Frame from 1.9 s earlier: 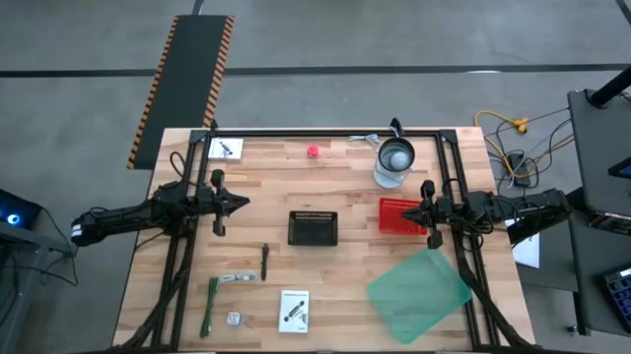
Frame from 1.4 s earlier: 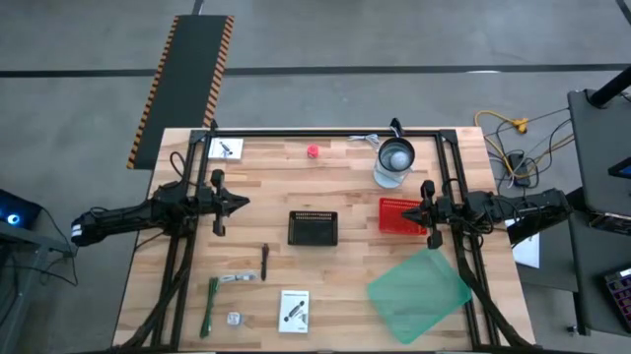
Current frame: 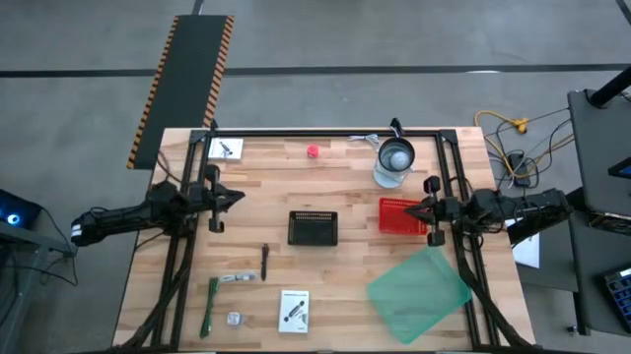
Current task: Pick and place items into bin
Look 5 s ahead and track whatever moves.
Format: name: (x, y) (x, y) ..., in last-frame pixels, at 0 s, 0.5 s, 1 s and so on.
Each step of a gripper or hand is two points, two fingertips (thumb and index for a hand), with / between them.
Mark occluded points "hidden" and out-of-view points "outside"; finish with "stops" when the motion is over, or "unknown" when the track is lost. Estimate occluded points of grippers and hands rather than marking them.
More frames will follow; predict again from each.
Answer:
robot's left gripper: (247, 195)/(247, 195) (248, 186)/(248, 193) (250, 177)/(252, 191) (252, 178)/(254, 192) stops
robot's right gripper: (403, 210)/(403, 210) (405, 197)/(406, 193) (393, 202)/(395, 188) (380, 194)/(384, 179) (364, 182)/(371, 169) (357, 175)/(364, 162) (360, 158)/(367, 146) (352, 156)/(357, 143) (351, 148)/(356, 136) (355, 135)/(361, 124) (355, 124)/(362, 113)

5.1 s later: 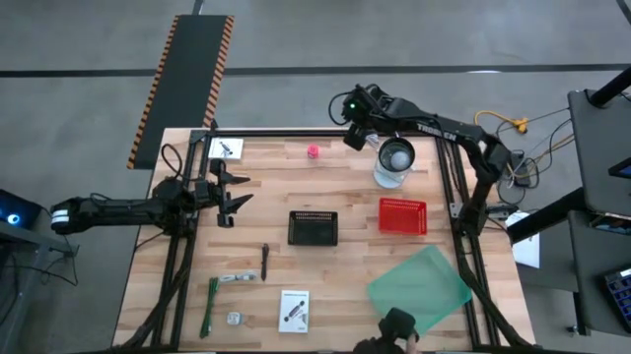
human hand: (403, 350)/(413, 334) (389, 341)/(397, 320) (384, 336)/(392, 317) (382, 335)/(391, 317) (382, 335)/(389, 319) (381, 334)/(389, 319) (380, 334)/(388, 319) (381, 332)/(389, 318) stops
robot's right gripper: (355, 126)/(361, 115) (348, 125)/(353, 114) (352, 132)/(356, 121) (349, 138)/(353, 128) (351, 139)/(355, 128) (350, 139)/(356, 130) (350, 142)/(354, 132) (349, 141)/(355, 132) (353, 144)/(358, 135) (353, 142)/(358, 133) (356, 138)/(360, 132)

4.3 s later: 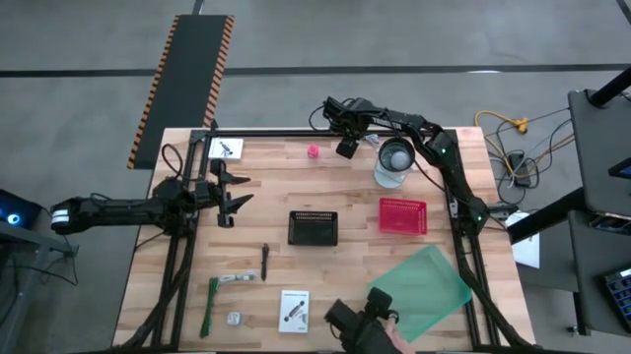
white coiled cable: (365, 139) (366, 139) (368, 139) (369, 139) (369, 141) (367, 144) (357, 147) (350, 142) (339, 143) (329, 141) (328, 145)
human hand: (384, 330)/(392, 316) (384, 330)/(392, 317) (384, 330)/(392, 318) (385, 330)/(391, 319) (384, 335)/(390, 325) (384, 339)/(390, 330) outside outside outside outside outside
robot's right gripper: (353, 143)/(357, 134) (355, 140)/(360, 132) (357, 136)/(360, 132) (359, 134)/(360, 133) (359, 139)/(359, 139) (358, 141)/(358, 141) (345, 140)/(345, 140) (337, 134)/(337, 134) (326, 135)/(326, 135) (325, 139)/(325, 138) (331, 139)/(331, 139)

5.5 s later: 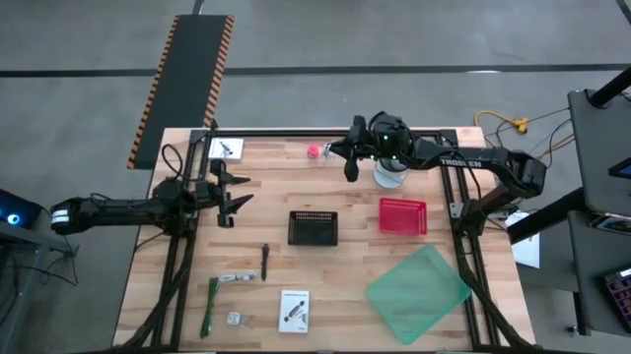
white coiled cable: (328, 151) (323, 162) (323, 182) (329, 199) (334, 211) (340, 221) (345, 229) (349, 236) (352, 241) (357, 249) (363, 260)
robot's right gripper: (326, 149)/(326, 149) (321, 162)/(321, 162) (321, 180)/(321, 180) (326, 201)/(326, 201) (331, 208)/(331, 208) (337, 219)/(337, 219) (342, 230)/(342, 230) (345, 237)/(345, 236) (347, 238)/(347, 238) (350, 248)/(350, 248) (355, 257)/(355, 256)

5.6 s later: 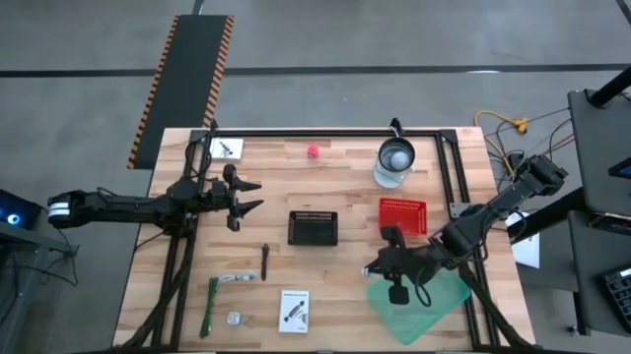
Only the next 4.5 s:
white coiled cable: (371, 272) (378, 279) (386, 279) (394, 272) (403, 266) (411, 261) (417, 259) hidden hidden hidden
robot's right gripper: (366, 270)/(366, 270) (375, 276)/(374, 276) (385, 279)/(385, 279) (394, 269)/(394, 269) (404, 264)/(404, 264) (411, 266)/(411, 266) (420, 262)/(420, 262) (424, 262)/(424, 262) (428, 262)/(428, 262) (430, 262)/(430, 262)

